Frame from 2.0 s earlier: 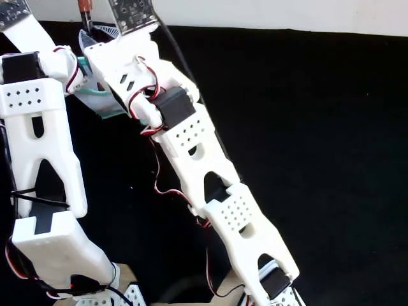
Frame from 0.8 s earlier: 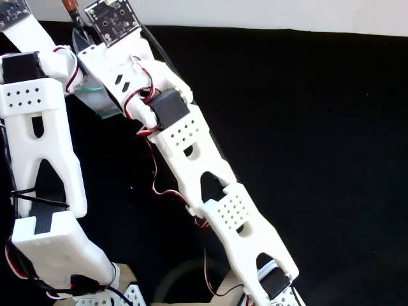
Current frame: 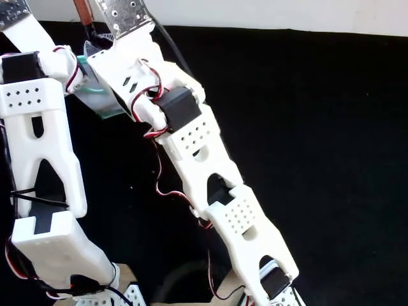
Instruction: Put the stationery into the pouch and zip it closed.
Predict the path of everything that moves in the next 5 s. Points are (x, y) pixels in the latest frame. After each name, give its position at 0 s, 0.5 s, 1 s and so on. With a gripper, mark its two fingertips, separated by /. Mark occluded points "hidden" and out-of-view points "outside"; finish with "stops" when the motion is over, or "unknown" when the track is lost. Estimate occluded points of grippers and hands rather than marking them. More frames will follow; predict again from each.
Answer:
black marker with red cap: (90, 30) (103, 57) hidden hidden (105, 93) stops
right gripper: (87, 41)/(96, 36) (98, 64)/(108, 59) (99, 72)/(111, 65) (106, 66)/(124, 59) (118, 56)/(142, 49) (129, 68)/(153, 61) (141, 80)/(164, 72) (154, 102)/(177, 94) (169, 128)/(190, 119) (174, 149)/(195, 139) (158, 132)/(179, 120)

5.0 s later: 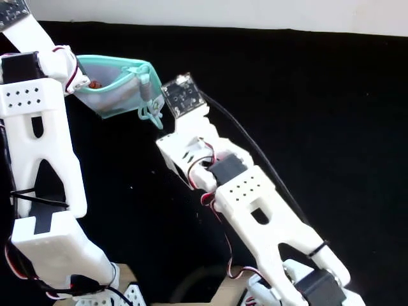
right gripper: (158, 132)/(179, 120) (145, 116)/(162, 106) (145, 119)/(164, 106) (149, 121)/(173, 107) (152, 111)/(176, 100) (153, 101)/(175, 90) (154, 96)/(171, 82) (163, 93)/(180, 78) (168, 89)/(177, 84) (166, 82)/(175, 76) (164, 75)/(173, 69)

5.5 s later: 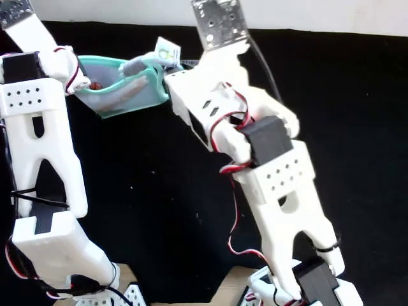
clear pouch with mint trim: (117, 86) (122, 86) (128, 85) (139, 85) (157, 91) (175, 97) (183, 106) (180, 120) (186, 119) stops
black marker with red cap: (106, 93) (111, 94) (117, 92) (124, 90) hidden hidden hidden hidden hidden hidden hidden
left gripper: (82, 81)/(89, 78) (91, 79)/(97, 76) (97, 75)/(104, 72) (107, 70)/(113, 68) (121, 70)/(127, 69) (135, 70)/(142, 69) (140, 71)/(148, 71) (130, 74)/(149, 77) (130, 85)/(157, 90) (134, 122)/(168, 130) (152, 127)/(188, 133)
right gripper: (163, 68)/(171, 61) (171, 70)/(179, 63) (169, 66)/(177, 60) (176, 53)/(184, 48) (177, 31)/(187, 28) (179, 9)/(189, 8) (180, 2)/(190, 1) (196, 6)/(206, 5) (221, 0)/(230, 1) stops

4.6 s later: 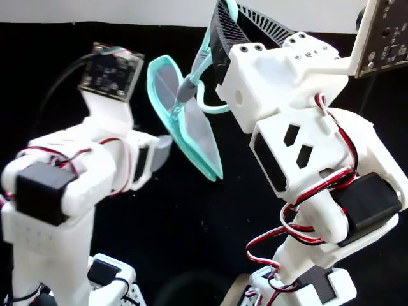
clear pouch with mint trim: (186, 119) (186, 119) (180, 115) (182, 118) (184, 122) (186, 124) (186, 124) (186, 125) (187, 126) (180, 124) (155, 113)
left gripper: (135, 129)/(171, 138) (157, 126)/(192, 132) (149, 125)/(180, 126) (155, 131)/(177, 133) (160, 138)/(173, 140) (165, 143)/(170, 146) (165, 142)/(170, 146) (165, 143)/(170, 146) (165, 144)/(170, 147) (152, 141)/(157, 144) (132, 128)/(137, 131)
right gripper: (221, 0)/(230, 1) (221, 0)/(230, 1) (219, 0)/(228, 0) (254, 0)/(264, 0) (290, 0)/(301, 0) (320, 0)/(330, 0) (325, 1)/(334, 0) (334, 1)/(342, 0) (343, 0)/(353, 0) (381, 0)/(391, 0) (340, 40)/(353, 39)

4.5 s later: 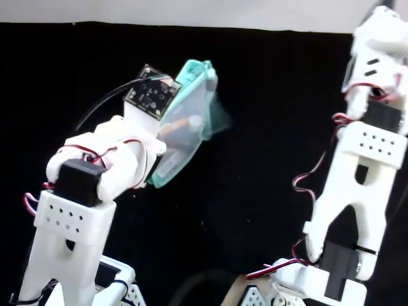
clear pouch with mint trim: (180, 124) (155, 113) (131, 103) (96, 102) (124, 104) (141, 121) (155, 143) (169, 164) stops
left gripper: (152, 141)/(157, 144) (132, 128)/(137, 131) (111, 115)/(117, 117) (82, 110)/(88, 112) (115, 114)/(121, 116) (135, 126)/(143, 130) (151, 139)/(163, 147) (168, 153)/(182, 163) (122, 105)/(140, 109) (68, 93)/(78, 95) (19, 148)/(26, 149)
right gripper: (381, 0)/(391, 0) (340, 40)/(353, 39) (299, 79)/(315, 78) (258, 128)/(271, 126) (256, 130)/(269, 128) (263, 129)/(278, 126) (272, 126)/(288, 124) (280, 123)/(299, 121) (274, 110)/(296, 107) (286, 121)/(297, 120) (321, 146)/(327, 146)

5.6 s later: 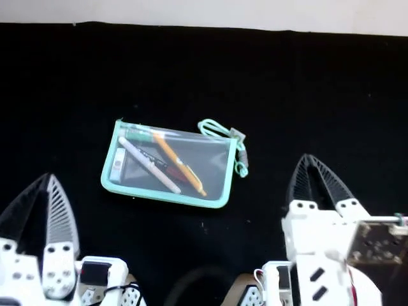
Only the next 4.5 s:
left gripper: (47, 173)/(53, 175) (82, 145)/(87, 146) (105, 152)/(109, 153) (115, 174)/(120, 176) (119, 184)/(124, 185) (119, 201)/(124, 203) (119, 224)/(123, 225) stops
right gripper: (305, 154)/(310, 154) (268, 147)/(273, 147) (247, 162)/(252, 161) (241, 181)/(246, 179) (241, 184)/(246, 183) (244, 206)/(249, 205) (249, 230)/(254, 229) stops

